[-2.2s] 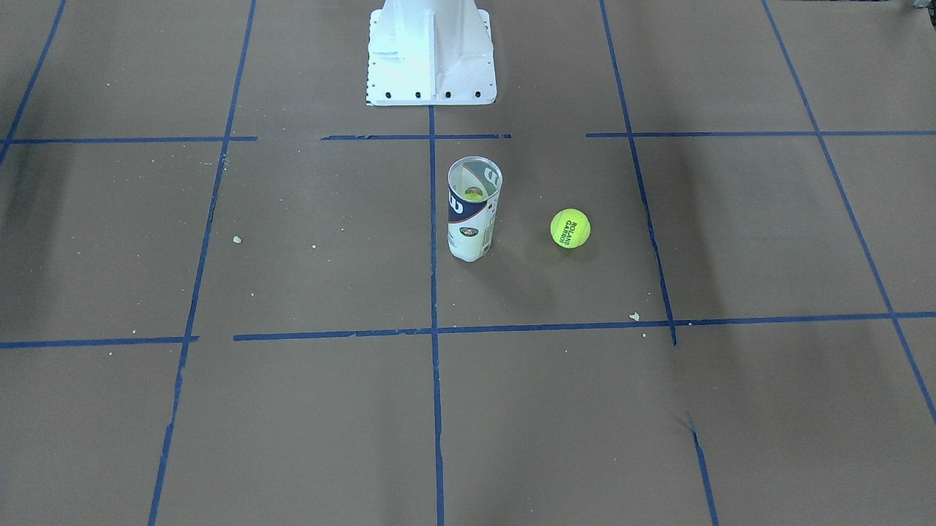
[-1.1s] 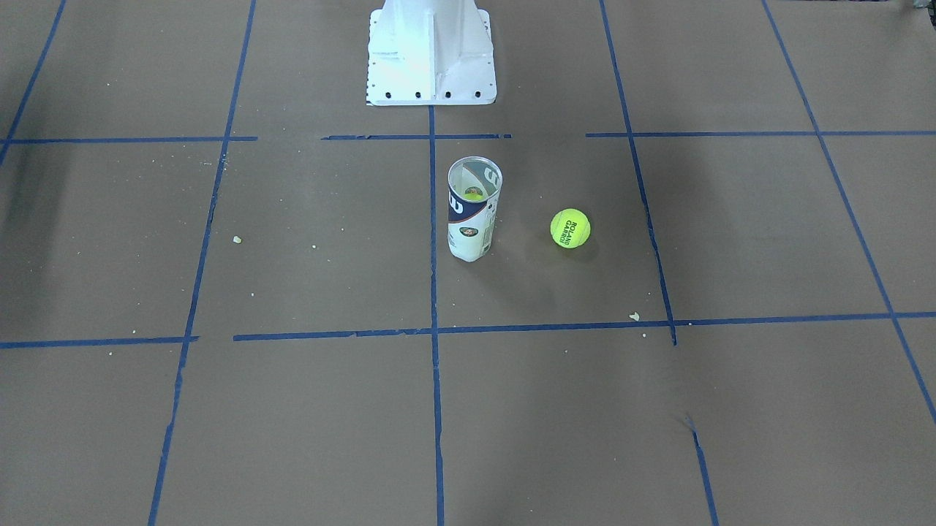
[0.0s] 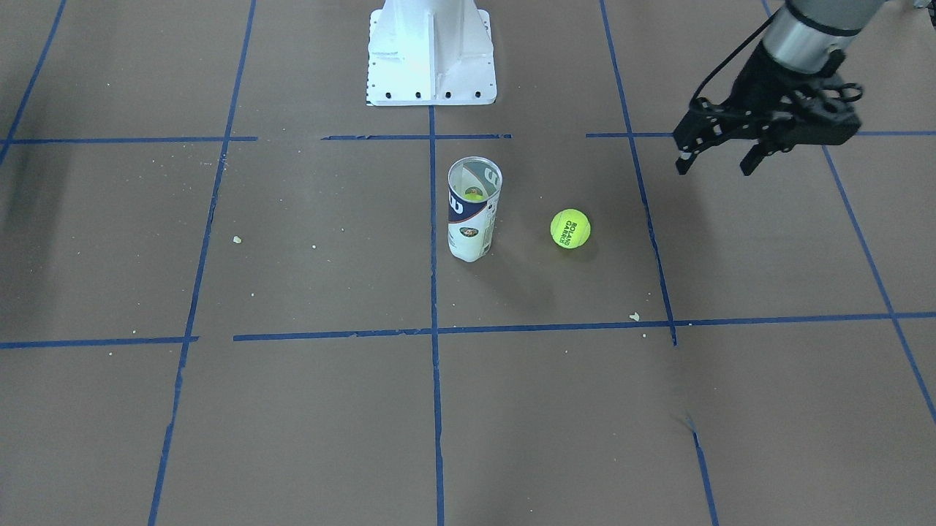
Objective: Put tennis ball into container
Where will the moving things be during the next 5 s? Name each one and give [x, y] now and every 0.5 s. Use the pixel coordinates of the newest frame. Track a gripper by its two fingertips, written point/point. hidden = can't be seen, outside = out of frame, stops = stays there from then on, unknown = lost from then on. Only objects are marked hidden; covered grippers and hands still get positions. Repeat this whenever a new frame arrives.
yellow-green tennis ball: [570, 228] [570, 228] [570, 228] [570, 228] [570, 228] [570, 228] [589, 200] [610, 167] [586, 157] [540, 159] [494, 161]
robot's left gripper: [710, 186]/[651, 187] [638, 209]/[584, 211] [611, 227]/[561, 229] [599, 226]/[551, 228] [596, 231]/[549, 233] [592, 237]/[549, 238] [590, 224]/[556, 224] [630, 187]/[587, 190] [610, 147]/[562, 151] [534, 156]/[488, 160] [511, 173]/[467, 176]

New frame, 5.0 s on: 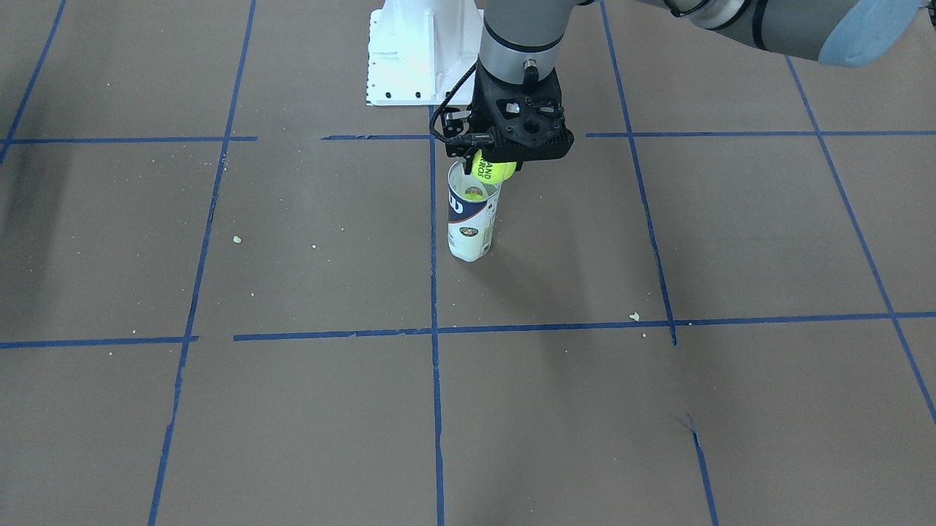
yellow-green tennis ball: [493, 161] [483, 161] [477, 179] [474, 187] stops
robot's left gripper: [511, 173]/[467, 176] [503, 173]/[460, 175] [510, 167]/[449, 170] [527, 155]/[464, 154] [651, 201]/[582, 197] [932, 243]/[850, 236] outside outside outside outside outside

